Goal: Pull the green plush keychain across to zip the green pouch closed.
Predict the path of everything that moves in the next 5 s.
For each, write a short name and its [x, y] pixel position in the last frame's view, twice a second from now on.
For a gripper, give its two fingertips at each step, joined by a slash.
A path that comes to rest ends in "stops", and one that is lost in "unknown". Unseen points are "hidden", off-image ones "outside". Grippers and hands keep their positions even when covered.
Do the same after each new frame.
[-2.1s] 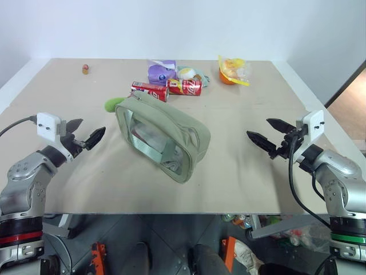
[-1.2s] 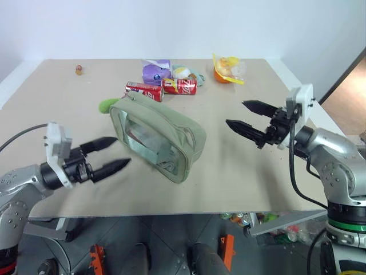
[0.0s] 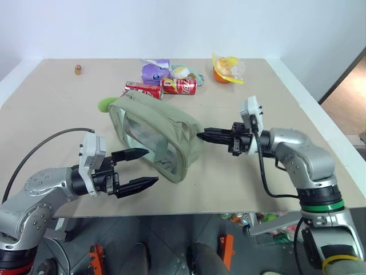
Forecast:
green zippered pouch: [156, 135] [166, 130] [171, 128] [176, 126] [182, 127] [187, 127] [190, 128] [189, 128] [189, 128] stops
green plush keychain: [109, 104] [117, 107] [121, 108] [127, 108] [131, 112] [135, 116] [137, 119] [136, 120] [138, 117] [144, 103] [151, 88]
left gripper: [149, 151]/[159, 178] [153, 148]/[163, 176] [157, 144]/[166, 172] [159, 135]/[170, 164] [159, 133]/[171, 161] [159, 131]/[172, 158] [155, 126]/[168, 152] [134, 112]/[150, 133] [127, 112]/[142, 127] [136, 95]/[145, 105] [145, 79]/[149, 82]
right gripper: [198, 133]/[197, 135] [208, 121]/[202, 129] [211, 116]/[200, 132] [210, 116]/[196, 136] [217, 116]/[207, 130] [224, 116]/[218, 125] [228, 117]/[224, 123] [226, 119]/[223, 125] [227, 118]/[223, 124] [228, 120]/[224, 125] [229, 121]/[226, 127]

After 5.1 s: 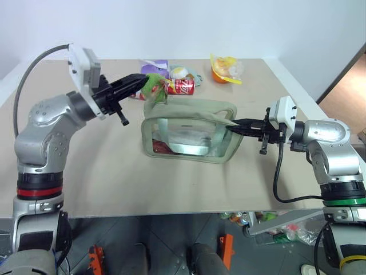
green zippered pouch: [192, 130] [192, 130] [192, 131] [192, 131] [192, 131] [193, 131] [196, 131] [199, 131] [199, 130] [200, 126] [199, 122]
green plush keychain: [152, 85] [169, 96] [177, 105] [177, 106] [177, 106] [177, 106] [180, 106] [183, 104] [199, 92] [242, 78] [264, 101]
left gripper: [147, 76]/[149, 78] [166, 89]/[170, 98] [172, 97]/[178, 120] [154, 109]/[163, 126] [146, 118]/[153, 126] [151, 120]/[153, 123] [153, 120]/[155, 122] [155, 120]/[158, 123] [155, 119]/[157, 122] [155, 114]/[157, 116] [155, 111]/[157, 113]
right gripper: [229, 121]/[226, 127] [229, 122]/[226, 127] [230, 122]/[226, 128] [230, 122]/[226, 128] [230, 122]/[226, 128] [223, 106]/[217, 124] [201, 87]/[192, 120] [184, 98]/[178, 118] [200, 91]/[196, 99] [240, 75]/[237, 82] [262, 96]/[259, 102]

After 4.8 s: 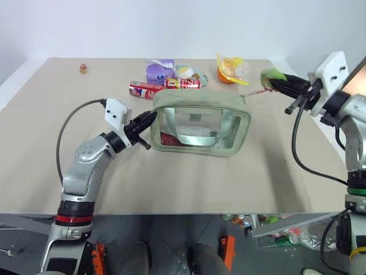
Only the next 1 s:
green plush keychain: [273, 78] [250, 135] [248, 137]
left gripper: [156, 111]/[157, 113] [153, 112]/[156, 114] [147, 112]/[155, 117]
right gripper: [271, 73]/[268, 80] [248, 131]/[245, 134] [255, 119]/[244, 127]

